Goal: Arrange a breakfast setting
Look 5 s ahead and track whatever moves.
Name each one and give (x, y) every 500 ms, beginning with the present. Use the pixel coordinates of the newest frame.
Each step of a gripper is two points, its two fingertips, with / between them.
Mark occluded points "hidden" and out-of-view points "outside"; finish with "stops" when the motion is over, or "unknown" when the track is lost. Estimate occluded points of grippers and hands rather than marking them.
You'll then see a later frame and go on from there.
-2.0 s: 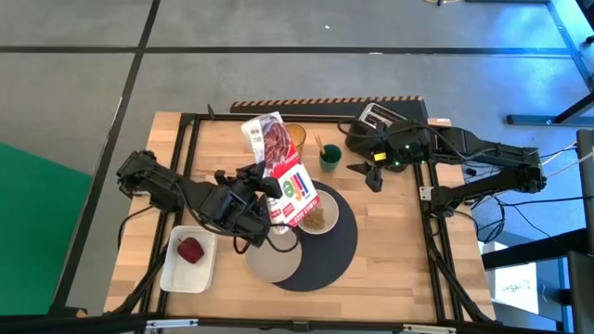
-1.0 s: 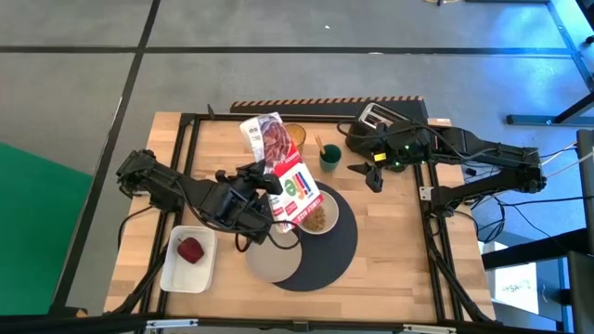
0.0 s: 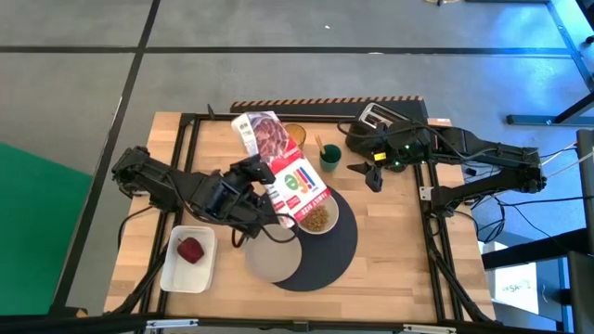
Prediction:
red and white cereal box: (280, 169) (281, 178) (281, 175) (282, 171) (267, 146) (247, 125) (226, 123) (216, 120) (220, 125) (220, 125) (215, 124)
robot's left gripper: (259, 155)/(259, 155) (258, 162)/(258, 162) (252, 160)/(252, 160) (244, 157)/(244, 157) (230, 155)/(230, 155) (221, 146)/(221, 146) (211, 149)/(211, 149) (207, 150)/(207, 150) (211, 153)/(216, 156) (202, 127)/(211, 133) (186, 102)/(197, 109)
robot's right gripper: (347, 166)/(351, 152) (346, 166)/(351, 151) (344, 163)/(349, 149) (343, 155)/(349, 141) (350, 124)/(360, 110) (348, 120)/(359, 106) (341, 118)/(353, 106) (329, 113)/(340, 102) (329, 119)/(339, 108) (367, 111)/(379, 102) (376, 118)/(388, 109)

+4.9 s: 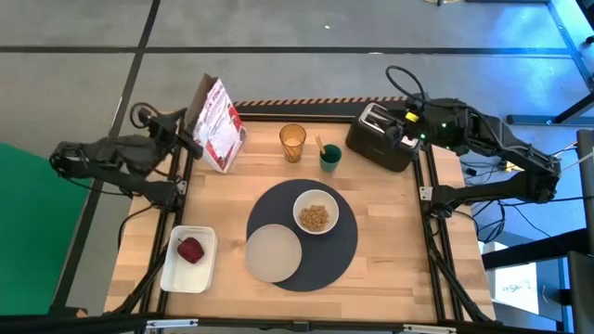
red and white cereal box: (216, 124) (213, 124) (208, 125) (198, 128) (183, 133) stops
robot's left gripper: (189, 108)/(200, 115) (205, 95)/(215, 104) (185, 65)/(199, 71) (184, 72)/(195, 76) (203, 86)/(211, 88) (221, 90)/(225, 92) (231, 94)/(234, 95) (232, 99)/(236, 100) (234, 118)/(240, 119) (215, 90)/(227, 84) (191, 78)/(200, 69)
robot's right gripper: (375, 119)/(387, 111) (379, 121)/(390, 114) (369, 111)/(379, 106) (368, 107)/(378, 102) (375, 112)/(386, 107) (377, 113)/(387, 107) (376, 115)/(386, 109) (375, 117)/(384, 111) (366, 121)/(374, 116) (359, 124)/(366, 119) (360, 123)/(368, 119)

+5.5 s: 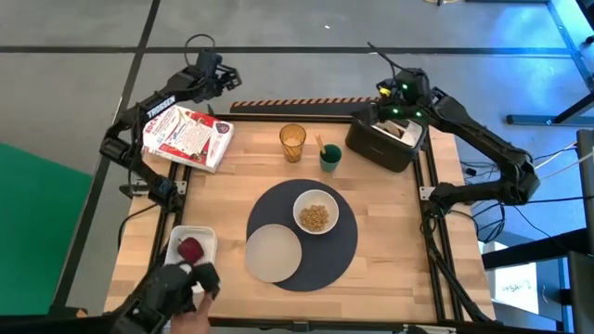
red and white cereal box: (183, 135) (183, 135) (183, 135) (183, 135) (183, 135) (185, 134) (184, 134) (195, 115) (217, 96) (227, 85) (240, 77)
robot's left gripper: (221, 88)/(232, 84) (220, 98)/(233, 98) (210, 134)/(223, 131) (201, 163)/(210, 153) (194, 169)/(199, 158) (195, 168)/(198, 157) (197, 162)/(198, 160) (201, 143)/(202, 142) (200, 123)/(201, 123) (204, 112)/(205, 112) (205, 98)/(206, 98)
robot's right gripper: (350, 113)/(358, 111) (314, 117)/(321, 115) (303, 115)/(311, 111) (310, 119)/(315, 113) (316, 120)/(321, 113) (317, 123)/(322, 116) (317, 123)/(322, 115) (316, 121)/(321, 113) (315, 119)/(319, 112) (311, 107)/(314, 98) (307, 68)/(313, 55)

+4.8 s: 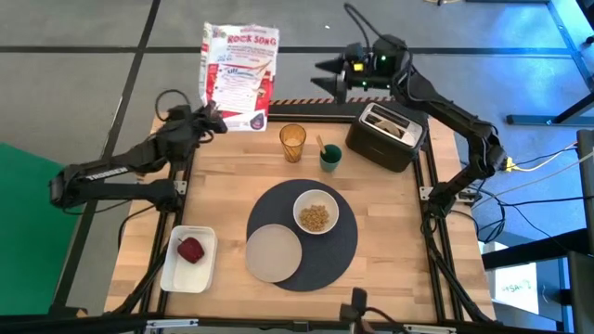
red and white cereal box: (239, 78) (242, 74) (245, 71) (250, 73) (256, 78) (262, 83) (265, 98) (266, 109) (259, 109) (228, 96) (227, 126)
robot's left gripper: (208, 103)/(209, 103) (204, 97)/(205, 98) (208, 98)/(208, 99) (207, 97)/(208, 97) (211, 99)/(211, 99) (221, 108)/(221, 108) (224, 117)/(229, 123) (235, 98)/(239, 110) (247, 96)/(247, 96) (213, 85)/(213, 85) (217, 118)/(217, 118)
robot's right gripper: (312, 78)/(316, 66) (290, 81)/(289, 70) (278, 81)/(282, 69) (292, 79)/(303, 66) (289, 90)/(290, 79) (283, 97)/(283, 92) (285, 113)/(284, 110) (287, 123)/(285, 120) (289, 126)/(287, 122) (301, 89)/(306, 67) (306, 86)/(310, 68)

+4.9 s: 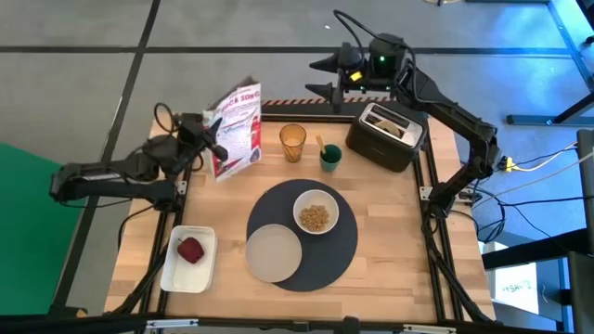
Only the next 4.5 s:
red and white cereal box: (232, 129) (222, 124) stops
robot's left gripper: (220, 116)/(220, 116) (215, 128)/(215, 128) (207, 123)/(211, 125) (196, 108)/(207, 114) (184, 98)/(199, 105) (186, 97)/(200, 105) (210, 91)/(219, 104) (238, 88)/(246, 103) (247, 90)/(254, 103) (268, 104)/(276, 116)
robot's right gripper: (306, 86)/(310, 67) (306, 90)/(309, 72) (306, 94)/(309, 76) (306, 92)/(308, 75) (305, 90)/(308, 72) (306, 89)/(308, 72) (312, 94)/(318, 81) (353, 123)/(364, 113) (377, 116)/(385, 109) (388, 127)/(395, 121)

